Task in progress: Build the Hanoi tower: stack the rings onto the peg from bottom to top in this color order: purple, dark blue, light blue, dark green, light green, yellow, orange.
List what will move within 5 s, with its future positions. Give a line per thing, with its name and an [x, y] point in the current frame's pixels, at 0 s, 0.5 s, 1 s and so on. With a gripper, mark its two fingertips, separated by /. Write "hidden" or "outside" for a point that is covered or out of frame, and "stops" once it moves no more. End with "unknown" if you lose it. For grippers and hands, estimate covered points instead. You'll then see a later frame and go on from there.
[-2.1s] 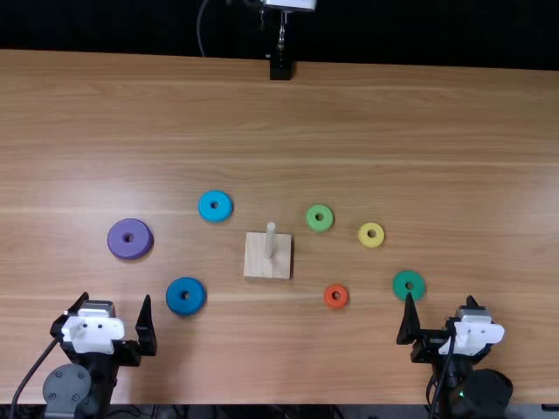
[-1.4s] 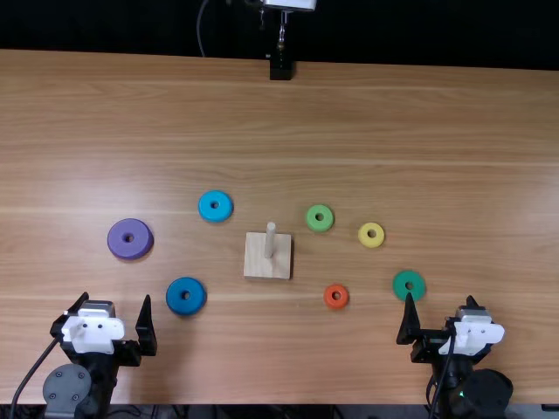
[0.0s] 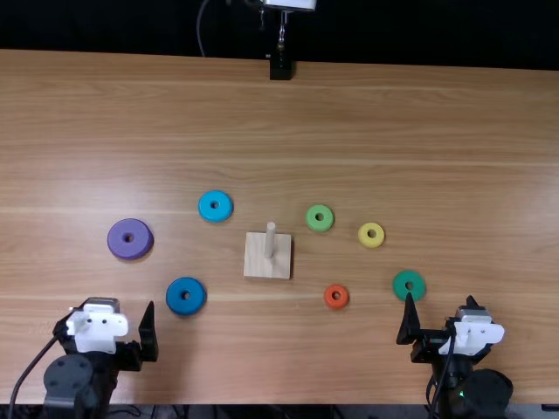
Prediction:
robot's left gripper: [94, 298]/[152, 302] [55, 269]/[123, 269] [55, 248]/[121, 249] [74, 231]/[133, 235] [94, 238]/[148, 235] [102, 245]/[154, 241] [103, 232]/[155, 235] [103, 228]/[154, 231] [104, 232]/[154, 235] [105, 234]/[155, 237] [109, 235]/[151, 238]

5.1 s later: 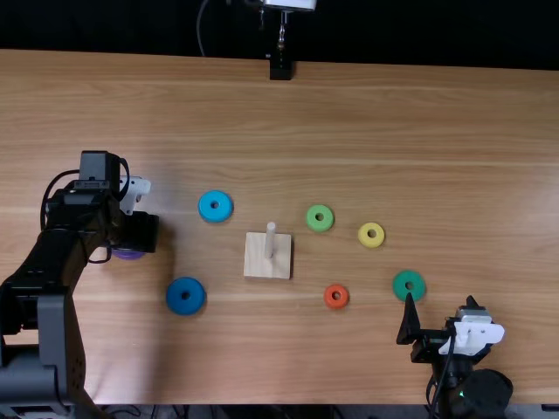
purple ring: [130, 239] [128, 248] [144, 255] [169, 252] [210, 231] [254, 224] [261, 225] [269, 223] [271, 224] [269, 227] [267, 238]
robot's left gripper: [109, 235]/[151, 238] [107, 245]/[150, 247] [115, 236]/[162, 244] [141, 241]/[193, 256] [193, 216]/[243, 234] [235, 210]/[284, 230] [242, 213]/[289, 233] [251, 210]/[298, 230] [251, 210]/[298, 230] [250, 212]/[297, 232] [248, 218]/[294, 238]

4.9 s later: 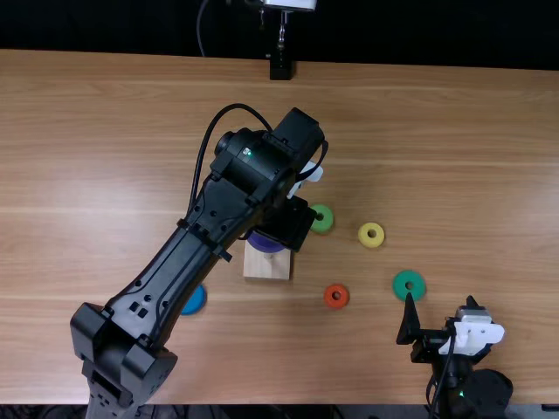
purple ring: [267, 230] [266, 256] stops
robot's left gripper: [248, 217]/[294, 237] [247, 218]/[296, 240] [238, 174]/[295, 194] [191, 160]/[251, 173] [149, 252]/[204, 259] [147, 278]/[199, 292] [156, 281]/[206, 297] [157, 288]/[206, 304] [160, 285]/[209, 300] [162, 286]/[208, 301] [165, 292]/[201, 303]

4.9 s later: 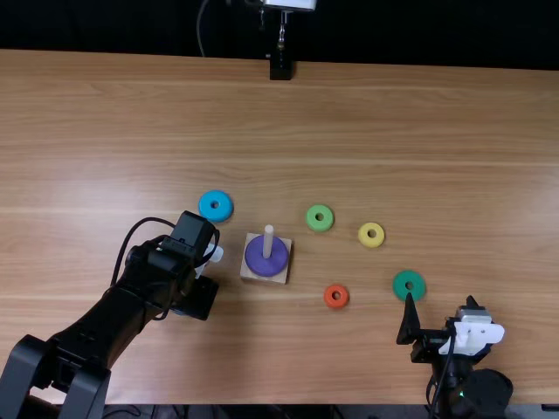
dark blue ring: [183, 296] [176, 299] [200, 262] [226, 222] [255, 223] [264, 225] [267, 227] [269, 229] [270, 237] [270, 246] [270, 255]
robot's left gripper: [166, 292]/[201, 303] [156, 298]/[193, 311] [171, 232]/[214, 244] [206, 208]/[251, 219] [235, 217]/[280, 227] [244, 220]/[288, 230] [246, 222]/[290, 233] [250, 225]/[293, 235] [252, 230]/[295, 240] [243, 234]/[294, 246] [253, 162]/[309, 172]

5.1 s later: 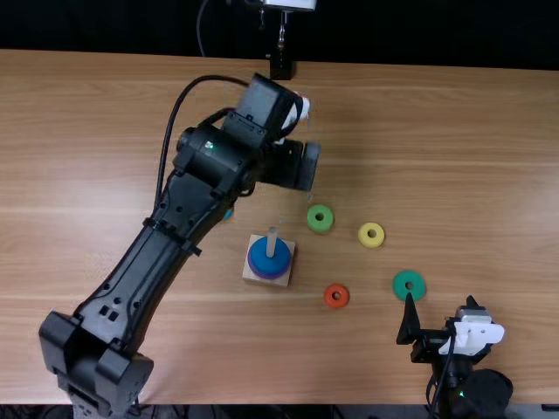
robot's left gripper: [254, 148]/[310, 159] [192, 160]/[246, 166] [179, 180]/[229, 200] [180, 197]/[227, 216] [185, 199]/[230, 218] [190, 195]/[234, 214] [192, 192]/[236, 211] [200, 196]/[230, 209] [197, 196]/[228, 209] [195, 191]/[231, 202] [199, 177]/[240, 184]

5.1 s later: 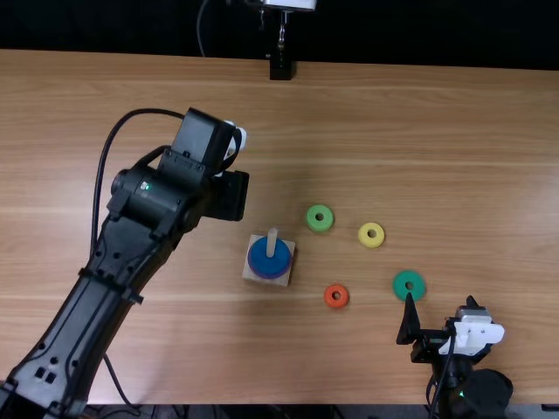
robot's left gripper: [198, 184]/[239, 191] [206, 193]/[247, 201] [232, 210]/[273, 221] [249, 217]/[289, 229] [256, 221]/[295, 233] [256, 221]/[295, 234] [250, 219]/[300, 236] [215, 172]/[272, 179] [102, 157]/[162, 147] [64, 221]/[128, 220] [82, 276]/[141, 277]

